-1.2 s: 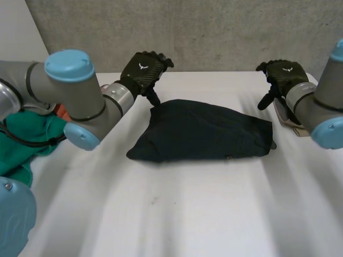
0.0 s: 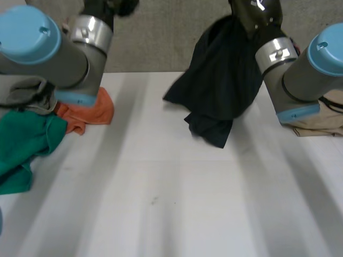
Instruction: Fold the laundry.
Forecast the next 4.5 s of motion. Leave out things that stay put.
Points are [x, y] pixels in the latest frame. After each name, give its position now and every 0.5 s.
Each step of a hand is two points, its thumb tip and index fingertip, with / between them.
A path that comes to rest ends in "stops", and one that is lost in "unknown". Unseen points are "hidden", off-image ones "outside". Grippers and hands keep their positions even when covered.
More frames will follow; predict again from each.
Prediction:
black shorts: [217, 83] [215, 100] [213, 116] [201, 125] [184, 128] [166, 131] [159, 135] [158, 140] [163, 146] [168, 152]
left robot hand: [122, 14]/[134, 6] [135, 58]/[142, 50] [149, 102]/[150, 94] [148, 128]/[149, 118] [138, 143]/[142, 130] [129, 158]/[136, 141] [125, 167]/[131, 151] [120, 163]/[124, 147] [111, 139]/[116, 124] [102, 115]/[107, 100]
right robot hand: [242, 31]/[234, 15] [239, 57]/[231, 43] [237, 82]/[229, 70] [235, 107]/[226, 91] [234, 132]/[222, 107] [233, 157]/[218, 124] [230, 157]/[214, 128] [228, 148]/[213, 126] [230, 136]/[218, 120] [232, 124]/[224, 114]

